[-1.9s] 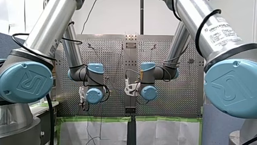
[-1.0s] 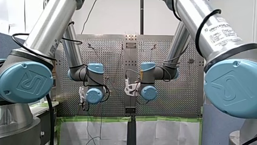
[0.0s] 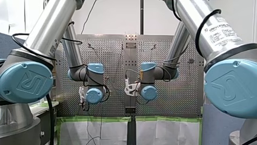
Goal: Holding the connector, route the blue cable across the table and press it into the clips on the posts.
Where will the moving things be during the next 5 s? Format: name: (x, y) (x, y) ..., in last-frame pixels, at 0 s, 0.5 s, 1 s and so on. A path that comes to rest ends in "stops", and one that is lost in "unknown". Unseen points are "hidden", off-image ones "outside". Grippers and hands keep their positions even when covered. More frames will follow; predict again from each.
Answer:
thin blue cable: (101, 112) (102, 113) (101, 114) (100, 116) (99, 117) (95, 112) (91, 106) (88, 100) (86, 96) (85, 93) (81, 91)
robot's left gripper: (105, 88) (105, 89) (105, 94) (105, 94) (105, 94) (98, 90) (92, 79) (90, 67) (89, 55) (88, 52) (84, 48)
robot's right gripper: (137, 86) (137, 86) (137, 86) (135, 92) (135, 102) (130, 89) (123, 71) (120, 66) (117, 62) (114, 53) (112, 45)

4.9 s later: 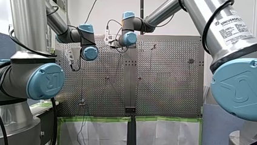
thin blue cable: (82, 91) (78, 89) (77, 89) (77, 89) (78, 89) (78, 89) (79, 89) (79, 89) (80, 89) (82, 88) (82, 88)
robot's left gripper: (85, 49) (82, 45) (82, 45) (81, 44) (81, 45) (82, 47) (83, 50) (82, 51) (81, 55) (81, 54) (84, 48)
robot's right gripper: (112, 45) (110, 45) (108, 40) (105, 46) (105, 41) (106, 42) (108, 42) (110, 42) (110, 43) (111, 43) (112, 44)

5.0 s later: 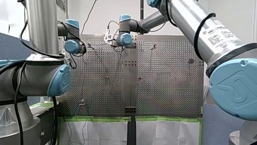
thin blue cable: (82, 88) (83, 88) (84, 88) (84, 88) (84, 88) (84, 89) (83, 89) (84, 93) (85, 96) (86, 99) (88, 101)
robot's left gripper: (84, 48) (89, 46) (93, 44) (95, 42) (97, 45) (96, 47) (94, 49) (93, 57) (93, 66) (95, 71) (95, 72)
robot's right gripper: (112, 44) (113, 44) (114, 44) (114, 44) (115, 44) (115, 45) (114, 45) (113, 49) (114, 59) stops

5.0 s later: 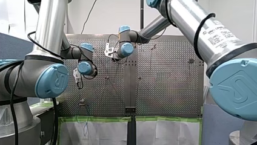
robot's left gripper: (95, 72) (95, 74) (96, 80) stops

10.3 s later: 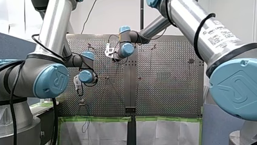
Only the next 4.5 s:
robot's right gripper: (114, 59) (115, 60) (115, 64) (116, 67) stops

